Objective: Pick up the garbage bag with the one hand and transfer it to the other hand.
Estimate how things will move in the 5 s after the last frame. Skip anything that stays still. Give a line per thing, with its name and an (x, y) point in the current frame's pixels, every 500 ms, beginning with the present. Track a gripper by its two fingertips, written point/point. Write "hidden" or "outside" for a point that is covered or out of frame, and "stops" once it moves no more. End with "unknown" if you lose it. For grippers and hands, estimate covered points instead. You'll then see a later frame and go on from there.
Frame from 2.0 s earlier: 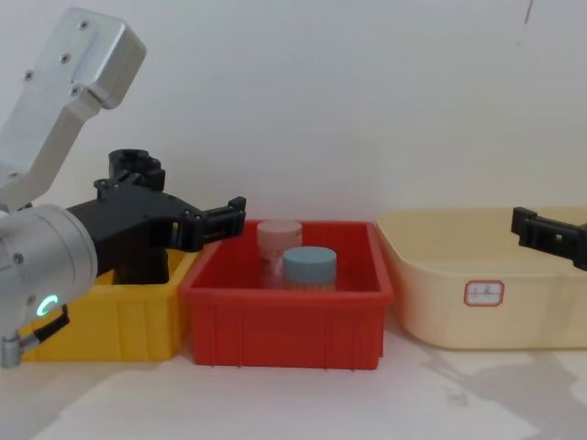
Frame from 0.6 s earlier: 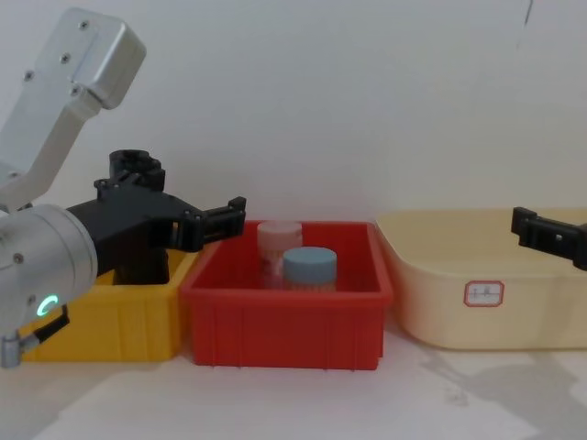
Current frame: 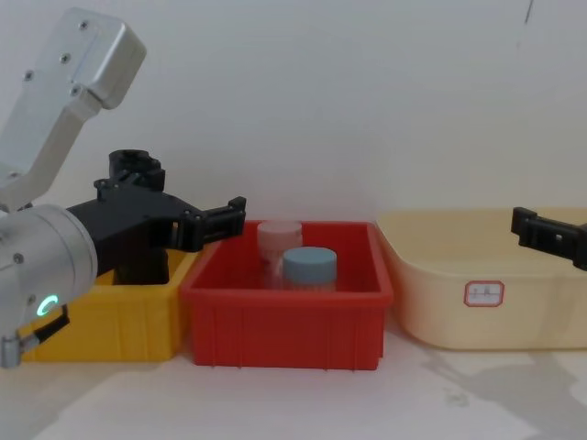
black garbage bag roll: (140, 244) (140, 244) (140, 244) (140, 244) (140, 244) (140, 244) (140, 244) (140, 244) (140, 244) (142, 235) (157, 186)
robot's left gripper: (169, 176)/(246, 205) (169, 176)/(246, 205) (131, 177)/(210, 197) (77, 165)/(157, 176) (79, 170)/(156, 178) (86, 180)/(159, 188) (107, 193)/(175, 203) (120, 211)/(185, 224) (135, 219)/(177, 228) (142, 221)/(171, 228) (156, 162)/(182, 167)

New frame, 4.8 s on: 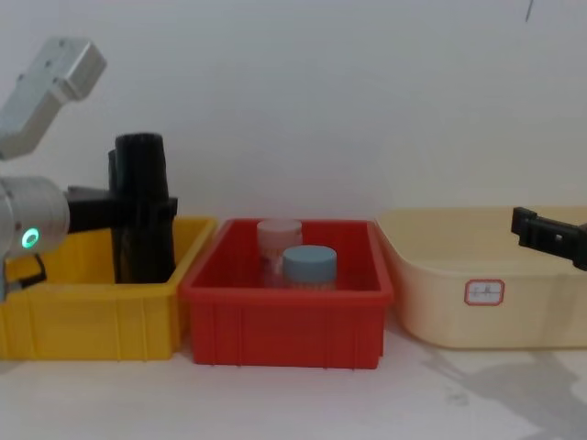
black garbage bag roll: (145, 221) (174, 134) (223, 80) (296, 77) (341, 77) (361, 83) (381, 89) (398, 96) (410, 106) (417, 112) (420, 115)
robot's left gripper: (150, 199)/(177, 205) (169, 100)/(195, 106) (229, 58)/(254, 60) (305, 62)/(330, 57) (351, 60)/(375, 51) (372, 67)/(396, 57) (392, 76)/(416, 66) (411, 81)/(436, 71) (426, 94)/(451, 85) (433, 100)/(457, 92) (434, 102)/(459, 95)
robot's right gripper: (514, 209)/outside (514, 209)/outside (504, 185)/(583, 174) (464, 137)/(536, 126) (426, 142)/(494, 135) (405, 148)/(470, 139) (376, 149)/(441, 142) (363, 153)/(427, 147) (364, 156)/(427, 150) (373, 158)/(414, 153) (376, 158)/(412, 154)

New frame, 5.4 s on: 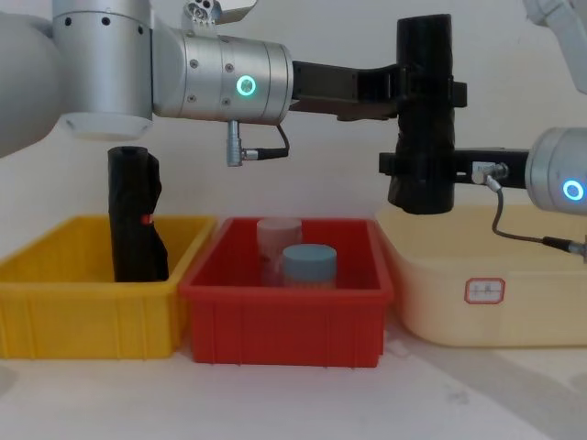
black garbage bag roll: (424, 115) (449, 104) (473, 150) (496, 195) (495, 214) (495, 233) (494, 244) stops
robot's left gripper: (430, 105)/(469, 93) (402, 97)/(461, 81) (339, 74)/(398, 62) (266, 78)/(327, 69) (205, 98)/(269, 90) (183, 105)/(247, 97) (176, 108)/(241, 100) stops
robot's right gripper: (380, 155)/(416, 152) (407, 143)/(443, 140) (444, 135)/(480, 132) (457, 144)/(500, 140) (451, 144)/(513, 140) (443, 117)/(505, 112) (402, 72)/(463, 67) (332, 116)/(389, 103) (287, 167)/(343, 146) (266, 202)/(319, 175) (264, 229)/(314, 199)

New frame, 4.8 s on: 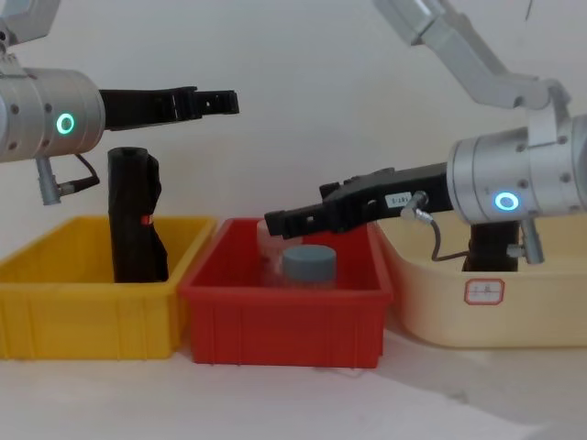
toothpick jar with blue lid: (309, 291) (309, 291) (309, 291) (311, 291) (308, 273) (308, 191) (339, 98) (387, 65) (419, 150) (431, 246) (430, 258)
robot's right gripper: (264, 218)/(315, 189) (266, 240)/(315, 208) (270, 258)/(317, 225) (279, 262)/(314, 237) (280, 256)/(311, 236) (277, 162)/(310, 150) (317, 39)/(351, 33) (371, 22)/(404, 16) (408, 21)/(442, 16) (412, 14)/(464, 7) (389, 13)/(445, 6)

